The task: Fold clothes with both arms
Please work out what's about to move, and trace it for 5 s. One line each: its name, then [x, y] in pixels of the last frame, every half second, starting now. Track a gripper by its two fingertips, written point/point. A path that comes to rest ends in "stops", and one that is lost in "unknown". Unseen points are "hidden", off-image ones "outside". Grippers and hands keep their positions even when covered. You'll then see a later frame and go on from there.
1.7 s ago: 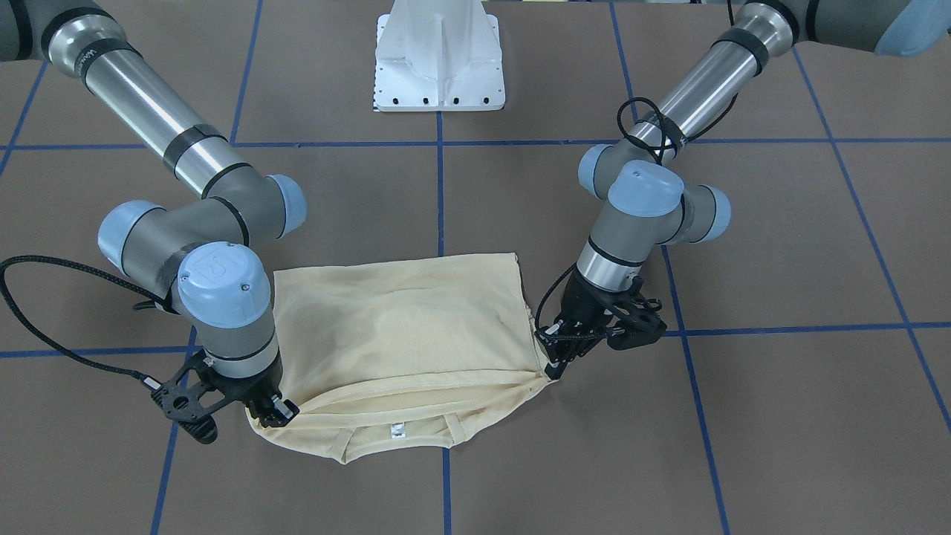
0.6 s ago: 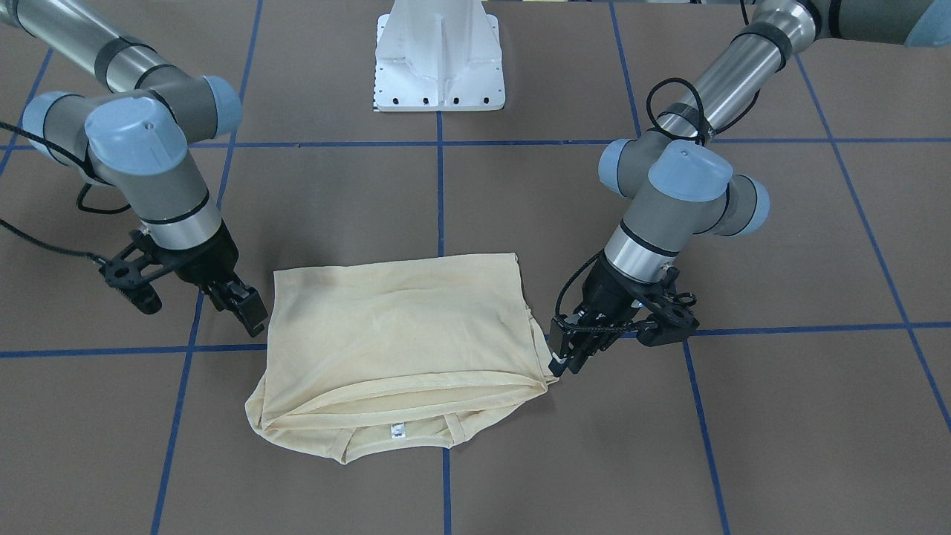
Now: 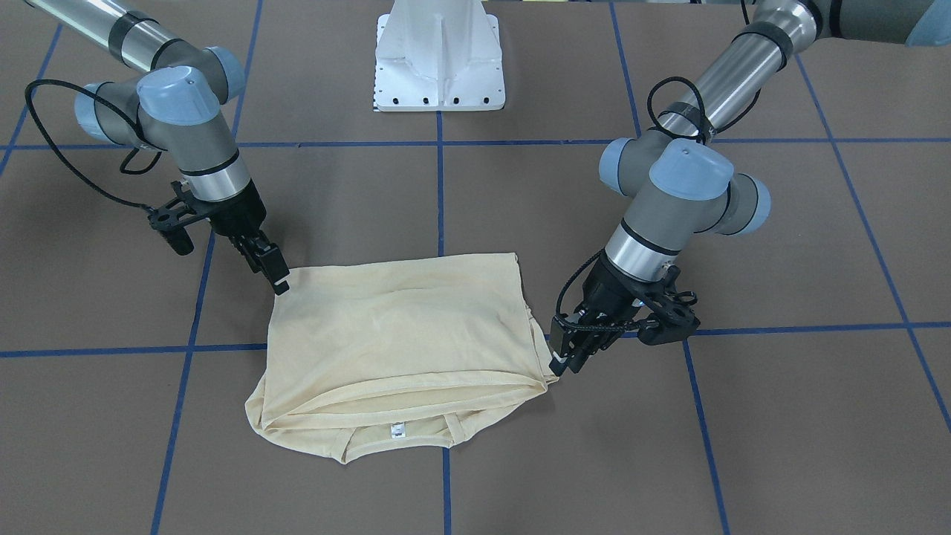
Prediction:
cream T-shirt: [400, 351] [400, 351] [400, 351] [387, 333] [369, 301] [350, 248] [337, 211] stops
robot's left gripper: [570, 369]/[554, 372] [569, 369]/[553, 372] [569, 369]/[552, 372] [570, 369]/[552, 371] [565, 364]/[547, 366] [546, 307]/[527, 305] [529, 249]/[507, 247] [495, 205]/[471, 207] [477, 200]/[453, 202] [478, 207]/[457, 210] [479, 213]/[463, 215]
robot's right gripper: [283, 292]/[261, 271] [289, 292]/[268, 273] [288, 289]/[272, 275] [279, 270]/[278, 270] [268, 192]/[267, 192] [305, 107]/[304, 106] [315, 76]/[300, 69] [281, 110]/[254, 91] [266, 169]/[240, 148] [262, 182]/[235, 161] [261, 187]/[233, 166]

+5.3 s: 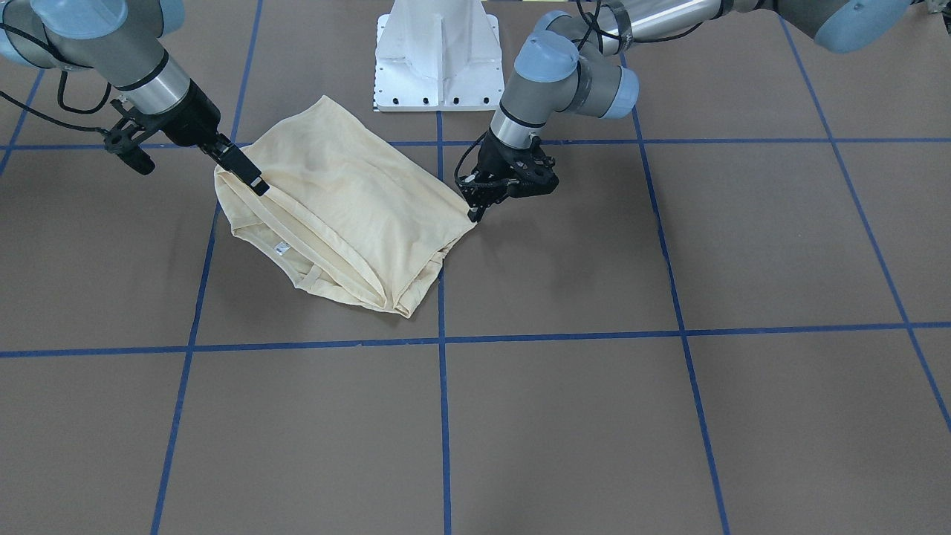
cream T-shirt: [337, 211] [383, 242] [399, 260] [411, 275] [419, 285] stops
robot's left gripper: [475, 219]/[471, 220] [499, 285]/[498, 285] [495, 400]/[492, 400] [534, 356]/[507, 355] [558, 310]/[531, 307] [559, 308]/[532, 304] [557, 307]/[531, 304] [557, 306]/[530, 303] stops
robot's right gripper: [264, 191]/[237, 170] [270, 196]/[243, 174] [291, 209]/[262, 188] [341, 210]/[309, 191] [396, 178]/[367, 163] [390, 175]/[363, 158] [386, 179]/[363, 159] [384, 178]/[362, 157] [379, 177]/[358, 156] [371, 170]/[369, 169] [364, 164]/[363, 163]

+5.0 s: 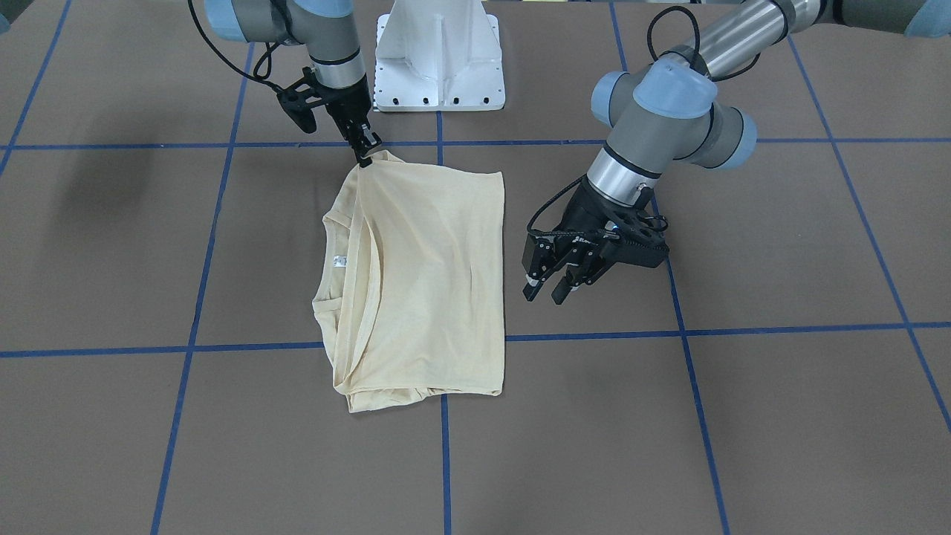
cream T-shirt: [418, 282] [407, 269] [406, 267] [406, 266] [406, 266] [406, 266] [406, 266] [409, 257] [413, 244] [417, 231] [420, 237]
robot's left gripper: [553, 301]/[527, 297] [520, 226]/[498, 225] [498, 179]/[480, 182] [491, 163]/[473, 166] [487, 155]/[470, 159] [484, 156]/[472, 158] [477, 156]/[477, 156] [471, 134]/[471, 134] [460, 79]/[460, 79] [463, 80]/[463, 80] [488, 144]/[488, 144]
robot's right gripper: [365, 164]/[364, 163] [348, 152]/[347, 151] [346, 148]/[345, 147] [347, 147]/[346, 147] [348, 146]/[347, 145] [348, 146]/[347, 145] [347, 146]/[346, 145] [347, 144]/[346, 143] [335, 123]/[334, 122] [336, 130]/[335, 129] [345, 203]/[344, 202]

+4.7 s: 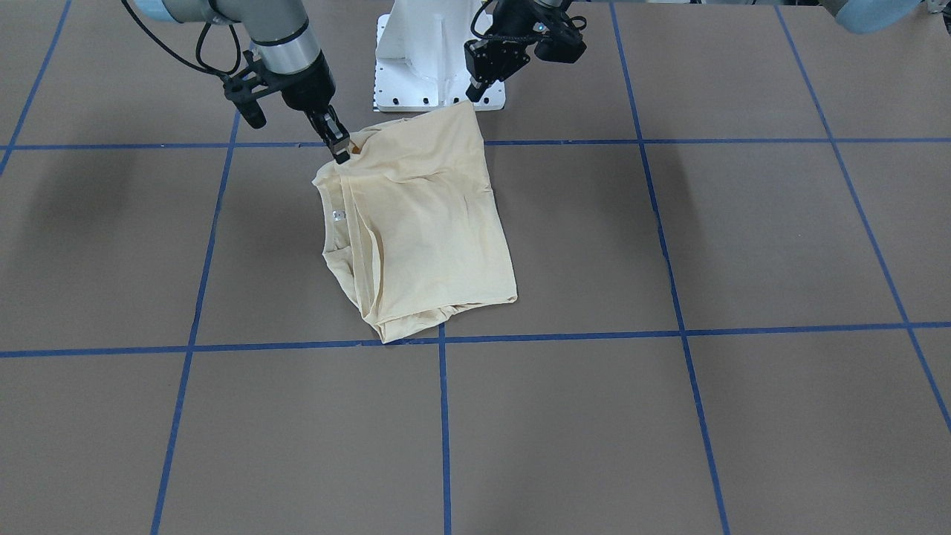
cream T-shirt: [419, 226] [421, 245] [423, 263] [416, 274] stops
robot's left gripper: [472, 100]/[472, 100] [496, 178]/[496, 178] [517, 256]/[517, 256] [555, 323]/[544, 326] [575, 332]/[554, 335] [658, 301]/[634, 297] [862, 271]/[831, 262] outside outside outside outside
robot's right gripper: [343, 162]/[342, 161] [348, 229]/[347, 228] [362, 285]/[361, 284] [359, 367]/[349, 356] [284, 426]/[246, 387] [87, 440]/[32, 412] outside outside outside outside outside

